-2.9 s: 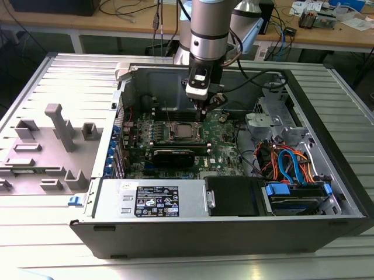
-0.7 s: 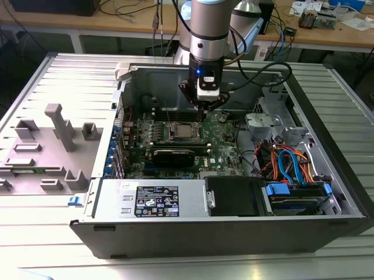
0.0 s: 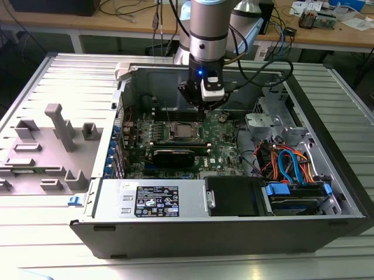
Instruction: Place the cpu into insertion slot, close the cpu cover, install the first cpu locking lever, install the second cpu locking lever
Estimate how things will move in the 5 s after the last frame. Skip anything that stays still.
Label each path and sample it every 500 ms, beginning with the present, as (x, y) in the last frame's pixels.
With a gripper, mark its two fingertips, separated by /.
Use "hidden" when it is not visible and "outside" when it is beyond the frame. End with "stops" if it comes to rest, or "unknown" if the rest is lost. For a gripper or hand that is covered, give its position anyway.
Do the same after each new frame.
gripper: (201, 119)/(201, 119) (200, 119)/(200, 119) (198, 120)/(198, 120) (197, 120)/(196, 120) (197, 120)/(197, 120) (196, 120)/(196, 120) (192, 121)/(192, 121) (191, 122)/(191, 122) (191, 122)/(191, 122) (190, 122)/(190, 122) (187, 123)/(187, 123)

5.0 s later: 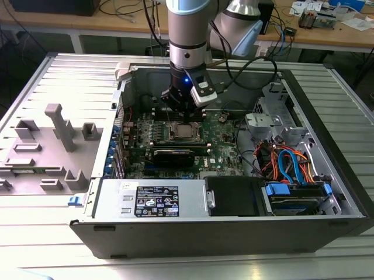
gripper: (187, 123)/(187, 123) (184, 123)/(184, 123) (182, 123)/(182, 123) (180, 125)/(180, 125) (177, 126)/(177, 126) (176, 127)/(176, 127) (175, 128)/(175, 128) stops

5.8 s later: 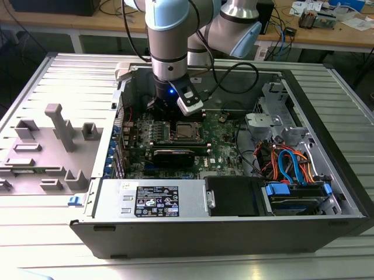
gripper: (174, 130)/(174, 130) (174, 130)/(174, 130) (174, 128)/(173, 128) (174, 127)/(174, 127) (176, 127)/(176, 127) (183, 127)/(183, 127) (185, 126)/(185, 126) (185, 123)/(185, 123) stops

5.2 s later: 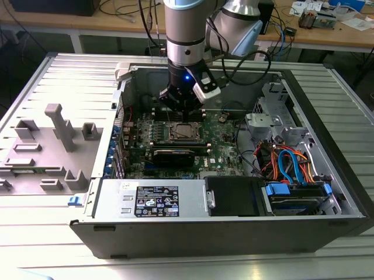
gripper: (186, 121)/(185, 121) (186, 117)/(186, 117) (186, 113)/(186, 113) (184, 113)/(184, 113) (177, 113)/(177, 113) (177, 110)/(177, 110) (177, 110)/(176, 110) (168, 110)/(168, 110) (161, 110)/(161, 110) stops

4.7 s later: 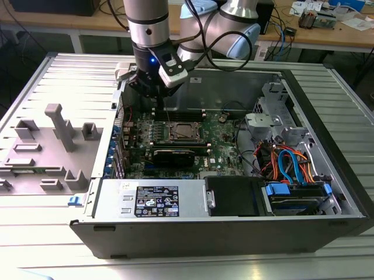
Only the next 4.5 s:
cpu locking lever: (168, 114) (168, 114) (168, 114) (168, 114) (169, 114) (173, 115) (177, 116) (181, 117) stops
gripper: (161, 108)/(161, 108) (160, 109)/(160, 109) (160, 109)/(160, 109) (161, 108)/(161, 108) (161, 107)/(161, 107) (163, 107)/(163, 107) (169, 107)/(169, 107) (173, 108)/(173, 108) (175, 108)/(175, 109) (181, 110)/(181, 110)

